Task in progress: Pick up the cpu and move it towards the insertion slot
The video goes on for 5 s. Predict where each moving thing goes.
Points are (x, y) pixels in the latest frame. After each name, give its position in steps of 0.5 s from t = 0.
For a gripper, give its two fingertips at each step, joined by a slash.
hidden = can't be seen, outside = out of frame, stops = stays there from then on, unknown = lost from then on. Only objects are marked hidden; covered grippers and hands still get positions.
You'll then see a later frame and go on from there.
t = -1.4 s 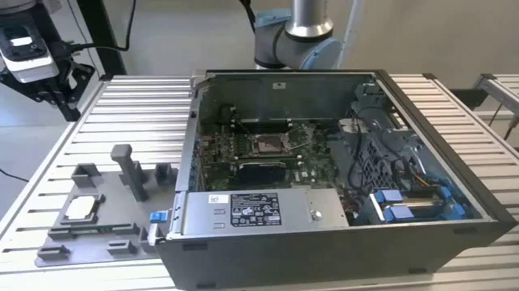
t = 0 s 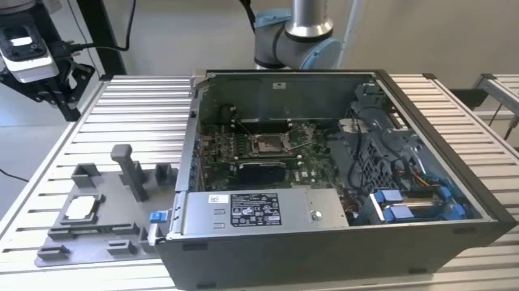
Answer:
black two-finger gripper: (71, 120)/(76, 119) (64, 119)/(81, 118) (58, 119)/(86, 118) (53, 119)/(87, 118) (49, 120)/(84, 118) (46, 120)/(82, 119) (40, 123)/(77, 122) (33, 127)/(71, 126) (32, 129)/(70, 127) (32, 131)/(70, 129) (33, 134)/(70, 132)

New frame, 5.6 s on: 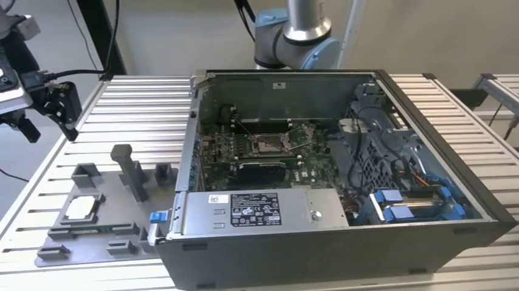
black two-finger gripper: (35, 141)/(72, 139) (39, 147)/(76, 145) (42, 153)/(79, 152) (43, 161)/(79, 159) (45, 165)/(82, 163) (46, 171)/(83, 169) (47, 176)/(83, 174) (49, 181)/(84, 179) (51, 185)/(86, 184) (53, 190)/(88, 188) (56, 194)/(90, 192)

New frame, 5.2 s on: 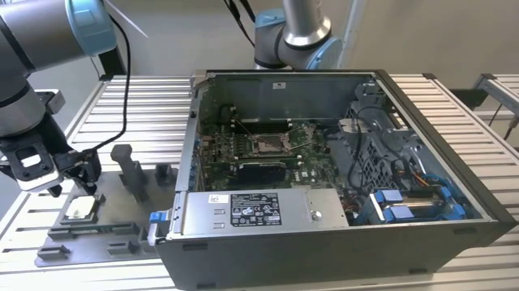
black two-finger gripper: (57, 195)/(91, 193) (58, 198)/(91, 197) (59, 201)/(92, 200) (61, 204)/(94, 203) (63, 206)/(95, 205) (64, 208)/(96, 207) (64, 209)/(96, 208) stops

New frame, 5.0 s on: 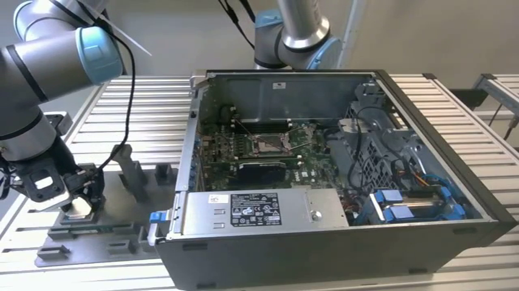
silver square CPU: (79, 207) (74, 200) (68, 193) (65, 189) (59, 182) (52, 175) (45, 167) (37, 156) (28, 145) (19, 133) (12, 123)
black two-finger gripper: (67, 210)/(94, 209) (61, 202)/(89, 201) (56, 195)/(84, 194) (52, 191)/(81, 190) (46, 185)/(76, 184) (39, 177)/(70, 176) (32, 168)/(63, 167) (23, 157)/(55, 157) (13, 146)/(48, 145) (5, 134)/(40, 134) (0, 124)/(33, 124)

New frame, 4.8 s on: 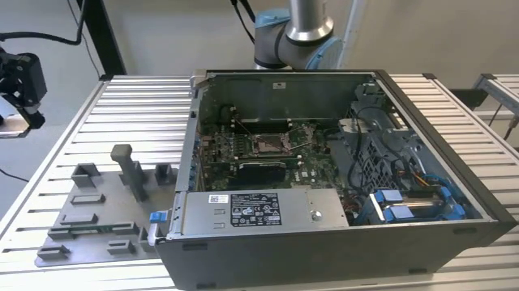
silver square CPU: (14, 126) (8, 119) (10, 115) (22, 114) (34, 114) (45, 114) (56, 114) (66, 114) (75, 113) (84, 113) (91, 112)
black two-finger gripper: (0, 127)/(35, 127) (0, 120)/(30, 120) (4, 116)/(32, 116) (12, 116)/(44, 116) (21, 116)/(56, 115) (30, 116)/(67, 115) (41, 115)/(78, 115) (52, 115)/(88, 115) (61, 114)/(96, 114) (69, 114)/(105, 114) (76, 114)/(112, 114)

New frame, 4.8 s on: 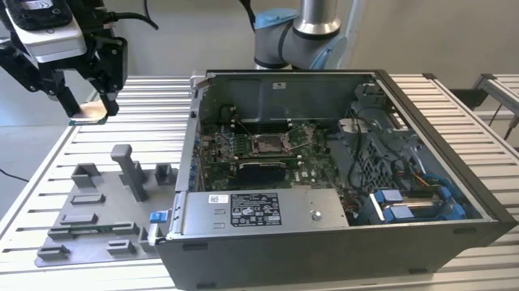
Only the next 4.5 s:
silver square CPU: (89, 112) (94, 112) (99, 112) (104, 112) (109, 112) (113, 112) (118, 112) (123, 112) (129, 112) (134, 112)
black two-finger gripper: (75, 114)/(110, 114) (79, 114)/(115, 114) (84, 114)/(119, 114) (89, 114)/(124, 114) (93, 114)/(128, 114) (98, 113)/(133, 113) (103, 113)/(138, 113) (108, 113)/(143, 113) (113, 113)/(148, 113) (119, 113)/(154, 113)

